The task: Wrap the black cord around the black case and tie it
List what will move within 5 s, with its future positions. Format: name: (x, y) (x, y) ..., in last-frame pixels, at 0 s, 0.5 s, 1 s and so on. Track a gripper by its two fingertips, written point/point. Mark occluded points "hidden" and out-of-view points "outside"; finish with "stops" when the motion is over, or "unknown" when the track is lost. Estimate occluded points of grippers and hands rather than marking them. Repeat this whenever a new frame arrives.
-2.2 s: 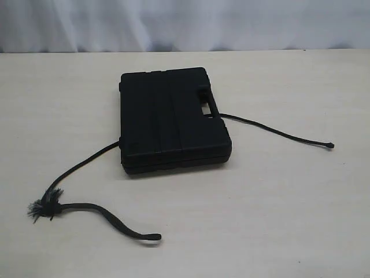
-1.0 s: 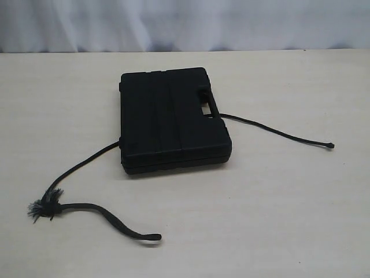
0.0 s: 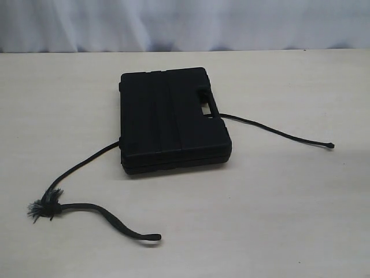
black plastic case: (173, 120) (173, 121) (174, 121) (174, 122) (196, 113) (219, 104) (229, 99) (220, 102) (214, 103) stops
black cord: (124, 159) (124, 160) (124, 160) (124, 160) (131, 162) (137, 163) (140, 163) stops
robot's left gripper: outside outside outside outside outside outside (178, 129)/(190, 147) (191, 107)/(205, 123) (189, 105)/(203, 121) (188, 105)/(203, 121) (187, 107)/(201, 123)
robot's right gripper: outside (223, 83)/(225, 83) (203, 103)/(220, 98) (204, 106)/(212, 104) (213, 74)/(221, 72) (213, 41)/(226, 38) (206, 51)/(218, 48) (193, 59)/(208, 55) (247, 88)/(271, 70) (237, 162)/(275, 124) (216, 141)/(251, 108)

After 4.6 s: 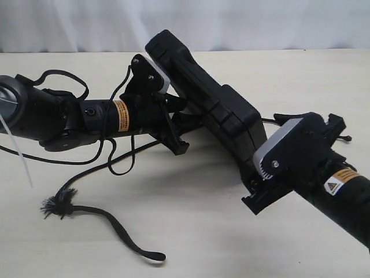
black plastic case: (211, 104) (212, 103) (221, 101) (223, 100) stops
black cord: (140, 163) (140, 163) (142, 162) (143, 162) (143, 162) (143, 160) (157, 144) (183, 119) (189, 114) stops
robot's left gripper: (187, 106)/(202, 122) (186, 107)/(201, 123) (111, 120)/(113, 133) (75, 194)/(69, 205) (72, 190)/(62, 215) (73, 204)/(70, 211) (90, 148)/(91, 156) (98, 105)/(102, 112) (111, 97)/(116, 102) (118, 97)/(123, 102) (93, 88)/(98, 95)
robot's right gripper: (238, 156)/(277, 121) (217, 133)/(243, 110) (226, 123)/(255, 106) (226, 125)/(255, 107) (226, 125)/(254, 108) (226, 126)/(254, 108) (226, 125)/(254, 108) (226, 125)/(254, 108) (226, 125)/(254, 108) stops

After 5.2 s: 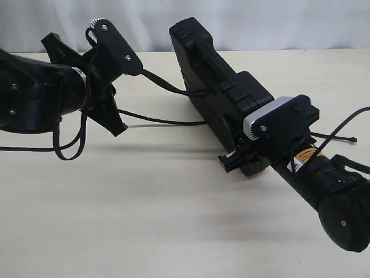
black plastic case: (224, 98) (224, 98) (223, 98) (219, 100) (210, 110) (222, 113) (221, 113) (221, 113) (220, 114) (222, 114) (224, 115)
black cord: (193, 113) (193, 106) (195, 108) (206, 107) (230, 111) (237, 113) (237, 114) (238, 115) (239, 117) stops
robot's left gripper: (100, 81)/(106, 88) (99, 68)/(105, 74) (112, 76)/(118, 82) (126, 76)/(133, 81) (155, 104)/(160, 110) (165, 108)/(169, 114) (164, 105)/(168, 111) (170, 110)/(174, 116) (175, 109)/(179, 114) stops
robot's right gripper: (224, 122)/(253, 107) (224, 122)/(252, 106) (223, 122)/(251, 107) (219, 126)/(248, 110) (216, 142)/(240, 121) (215, 144)/(236, 122) (215, 163)/(245, 135) (201, 169)/(236, 141) (202, 168)/(237, 141) (195, 179)/(241, 144) (194, 152)/(252, 114)

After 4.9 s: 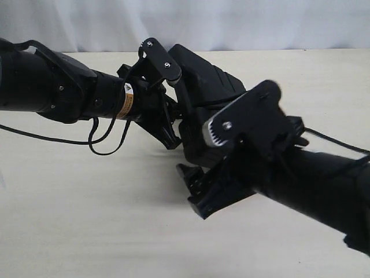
black plastic case: (224, 115) (224, 116) (225, 117) (222, 124) (218, 136) (216, 143) stops
black cord: (240, 117) (240, 117) (240, 117) (242, 114) (245, 109) (247, 105) (247, 105) (249, 105) stops
robot's left gripper: (176, 108)/(180, 114) (176, 108)/(180, 114) (176, 108)/(180, 114) (176, 107)/(180, 112) (161, 72)/(181, 95) (179, 97)/(193, 123) (192, 96)/(200, 118) (196, 102)/(198, 108) (194, 100)/(196, 106) (200, 105)/(203, 111) (201, 106)/(203, 112)
robot's right gripper: (184, 171)/(237, 131) (228, 60)/(284, 47) (244, 93)/(277, 77) (243, 102)/(252, 97) (247, 73)/(249, 73) (244, 50)/(246, 50) (246, 50)/(248, 50) (243, 46)/(254, 46) (324, 57)/(363, 61) (328, 125)/(355, 121) (317, 138)/(327, 130)

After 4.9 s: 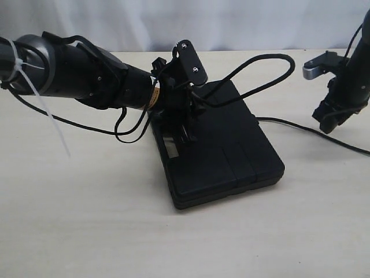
black cord: (251, 106) (251, 106) (248, 112) (243, 118) (229, 120) (223, 113) (231, 119) (235, 122) stops
robot's left gripper: (201, 106)/(203, 112) (201, 106)/(203, 112) (201, 106)/(203, 112) (191, 117)/(191, 124) (181, 110)/(180, 117) (178, 98)/(178, 104) (173, 95)/(173, 101) (169, 96)/(170, 102) (169, 96)/(170, 102) (171, 97)/(172, 104) (172, 98)/(174, 104)
robot's right gripper: (320, 132)/(333, 124) (308, 138)/(317, 129) (310, 134)/(312, 133) (267, 97)/(268, 98) (238, 73)/(239, 75) (219, 82)/(220, 83) (219, 94)/(227, 99) (245, 86)/(263, 89) (276, 154)/(286, 144) (260, 143)/(271, 132) (259, 145)/(261, 144)

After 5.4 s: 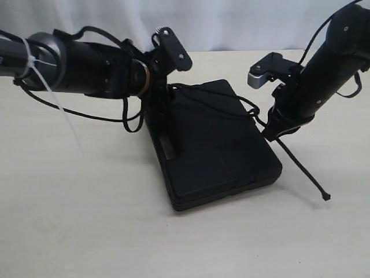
black plastic case: (213, 144) (206, 146) (206, 146) (204, 146) (178, 144) (139, 139) (127, 138) (127, 136) (134, 133) (143, 132) (143, 132)
black cord: (238, 115) (234, 116) (237, 117) (237, 117) (232, 117) (217, 118) (206, 118) (204, 118) (211, 118) (221, 121) (223, 122)
robot's left gripper: (157, 74)/(171, 97) (131, 98)/(152, 116) (142, 111)/(164, 125) (141, 145)/(165, 149) (138, 135)/(147, 136) (96, 122)/(104, 121) (81, 127)/(89, 126) (82, 126)/(90, 125) (80, 116)/(93, 113) (68, 104)/(90, 97) (64, 80)/(72, 79)
robot's right gripper: (265, 138)/(266, 136) (270, 122)/(271, 121) (276, 116)/(278, 115) (275, 114)/(277, 113) (292, 104)/(294, 103) (338, 97)/(341, 96) (327, 111)/(330, 111) (325, 116)/(327, 116) (327, 113)/(330, 113) (328, 110)/(344, 109) (336, 100)/(342, 100)

